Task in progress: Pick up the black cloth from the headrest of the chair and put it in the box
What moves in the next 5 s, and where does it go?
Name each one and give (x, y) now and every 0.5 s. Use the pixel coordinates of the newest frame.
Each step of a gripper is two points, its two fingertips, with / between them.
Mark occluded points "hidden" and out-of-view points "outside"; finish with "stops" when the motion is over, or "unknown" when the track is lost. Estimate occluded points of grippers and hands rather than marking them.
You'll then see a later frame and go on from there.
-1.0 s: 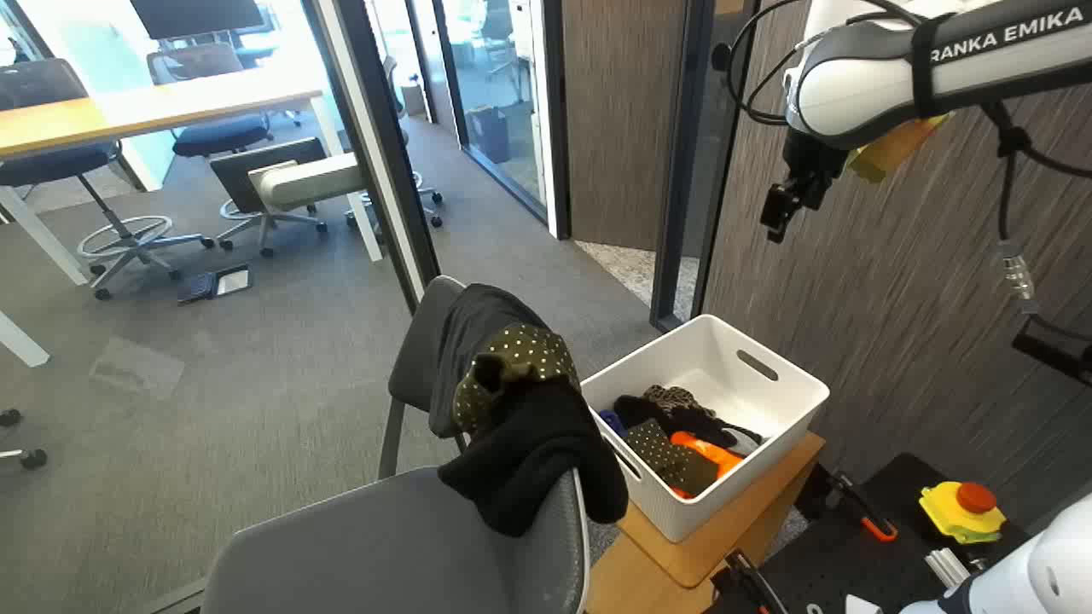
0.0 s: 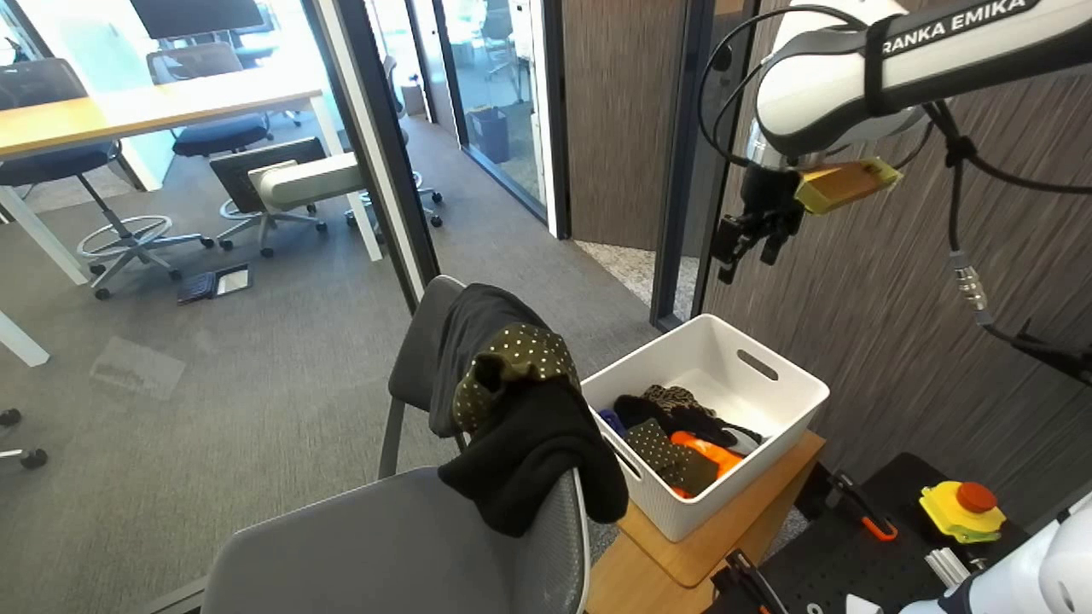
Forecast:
black cloth: (536, 457) (536, 457) (536, 457) (536, 457) (532, 459) (537, 470) (535, 481) (533, 493) (532, 509) (548, 494) (607, 430)
olive polka-dot cloth: (512, 373) (512, 373) (512, 373) (512, 373) (508, 373) (512, 378) (515, 385) (519, 392) (525, 401) (534, 402) (524, 389)
dark gray cloth: (481, 348) (481, 348) (481, 348) (481, 348) (481, 348) (486, 351) (491, 355) (496, 360) (504, 366) (504, 364) (492, 356)
gripper: (768, 259)/(730, 278) (738, 331)/(688, 336) (718, 391)/(658, 384) (667, 462)/(599, 435) (627, 520)/(553, 478) (637, 541)/(558, 499) (627, 544)/(548, 497) (601, 551)/(558, 523) (583, 541)/(577, 537) (634, 479)/(628, 476) (686, 392)/(681, 390)

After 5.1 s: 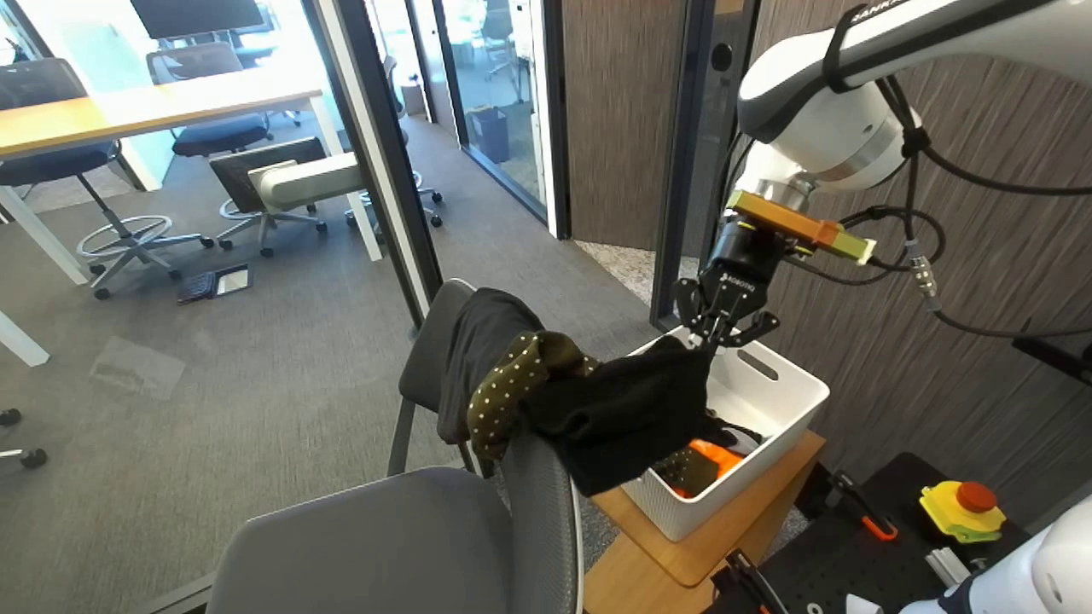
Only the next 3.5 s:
black cloth: (625, 411) (760, 342) (700, 420) (699, 437) stops
gripper: (702, 374)/(697, 372) (748, 314)/(743, 313) (732, 364)/(728, 363) (723, 387)/(719, 386) (726, 380)/(710, 377) (763, 349)/(717, 344) (820, 308)/(761, 316) (854, 289)/(790, 303)

